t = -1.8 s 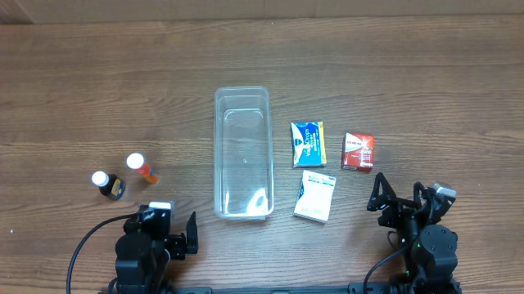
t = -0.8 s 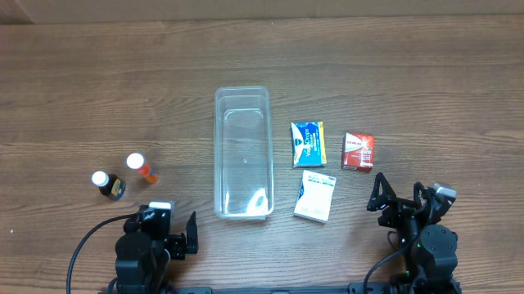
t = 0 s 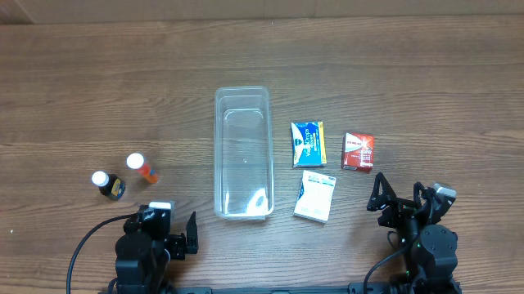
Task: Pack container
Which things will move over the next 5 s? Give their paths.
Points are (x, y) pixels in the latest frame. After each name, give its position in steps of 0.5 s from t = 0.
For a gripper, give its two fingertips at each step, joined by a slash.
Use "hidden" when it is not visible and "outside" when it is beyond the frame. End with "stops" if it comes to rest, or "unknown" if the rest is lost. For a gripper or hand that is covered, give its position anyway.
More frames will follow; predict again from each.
blue and yellow cough drops box: (308, 145) (308, 145) (308, 145) (308, 145) (268, 130) (236, 120) (237, 125) stops
white box: (315, 196) (315, 196) (315, 196) (315, 196) (315, 196) (315, 196) (315, 196) (315, 196) (317, 195) (283, 160) (247, 158)
robot's right gripper: (378, 178)/(416, 186) (367, 166)/(400, 161) (341, 91)/(380, 97) (294, 137)/(331, 134) (302, 141)/(327, 140) (223, 130)/(252, 125) (229, 127)/(268, 121) (302, 186)/(342, 187) (302, 198)/(333, 201) (298, 125)/(330, 126) (236, 172)/(265, 164)

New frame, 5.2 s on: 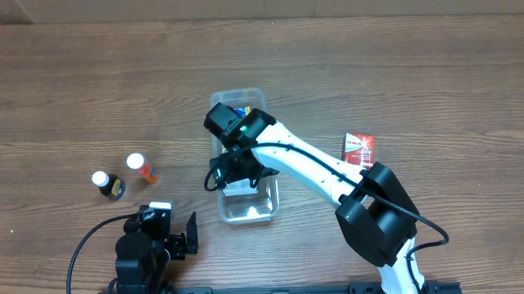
red box: (358, 152) (358, 153) (358, 154) (334, 151) (271, 142) (233, 137) stops
robot's left gripper: (151, 214)/(192, 215) (151, 214)/(192, 215) (151, 214)/(192, 216) (151, 214)/(192, 215) (151, 214)/(192, 215) (149, 214)/(191, 215) (144, 217)/(187, 217) (141, 168)/(187, 172) (87, 148)/(140, 130) (73, 190)/(106, 166) (102, 188)/(124, 178)
robot's right gripper: (228, 186)/(265, 173) (330, 97)/(374, 105) (341, 156)/(378, 164) (323, 115)/(351, 117) (218, 147)/(254, 138) (367, 80)/(408, 99) (402, 82)/(438, 109) stops

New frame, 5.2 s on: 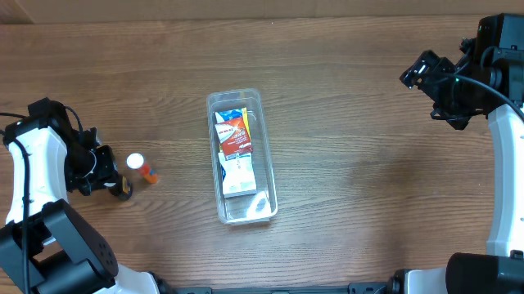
dark bottle with white cap: (118, 185) hidden hidden hidden (260, 123) (260, 123) (260, 123) (260, 123) hidden hidden hidden
orange tube with white cap: (142, 168) (142, 168) (142, 168) (142, 168) (142, 168) (142, 168) (143, 171) (162, 170) (209, 153) (255, 136) (256, 136)
robot's left gripper: (107, 187)/(119, 182) (114, 102)/(124, 99) (247, 113)/(255, 111) (252, 122)/(261, 118) (166, 106)/(200, 95) (115, 176)/(158, 160) (123, 167)/(151, 158) (130, 136)/(142, 133) (245, 126)/(257, 127) (251, 123)/(261, 124) (248, 120)/(262, 122)

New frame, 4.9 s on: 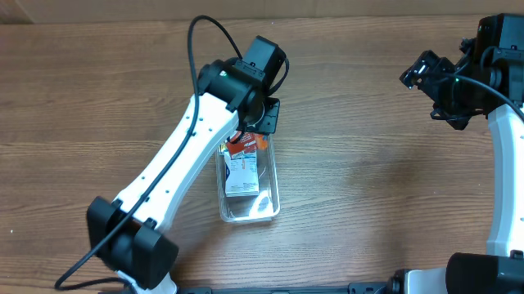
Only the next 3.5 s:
orange tube with white cap: (257, 135) (257, 138) (261, 140) (254, 145) (254, 145) (257, 155) (260, 165) (263, 176)
robot's left gripper: (250, 122)/(263, 124) (249, 126)/(261, 127) (256, 121)/(270, 123) (242, 119)/(266, 123) (156, 120)/(212, 124) (129, 134)/(181, 142) (166, 185)/(207, 197) (165, 184)/(206, 196)

